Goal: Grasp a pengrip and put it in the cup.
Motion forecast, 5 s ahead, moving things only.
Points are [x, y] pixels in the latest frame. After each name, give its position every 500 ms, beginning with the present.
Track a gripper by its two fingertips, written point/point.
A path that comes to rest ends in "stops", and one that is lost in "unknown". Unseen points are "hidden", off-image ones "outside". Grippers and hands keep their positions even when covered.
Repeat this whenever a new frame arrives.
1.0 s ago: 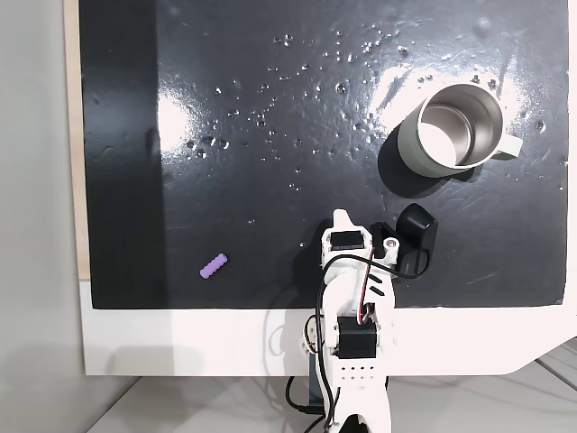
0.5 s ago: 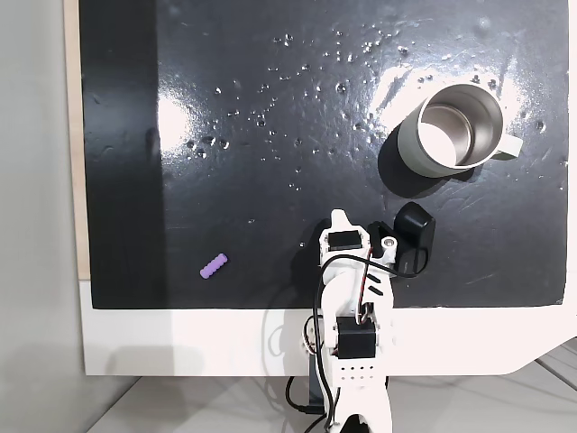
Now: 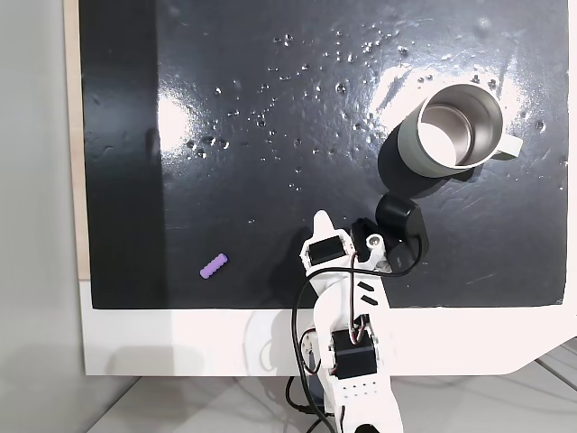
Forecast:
gripper: [329, 212]/[329, 212] [267, 226]/[267, 226] [240, 232]/[238, 226] [211, 255]/[193, 218] [208, 285]/[183, 251] [217, 275]/[194, 243] [220, 280]/[199, 251] [220, 275]/[217, 272] [234, 257]/[234, 256] [281, 215]/[281, 214] [333, 209]/[332, 208]

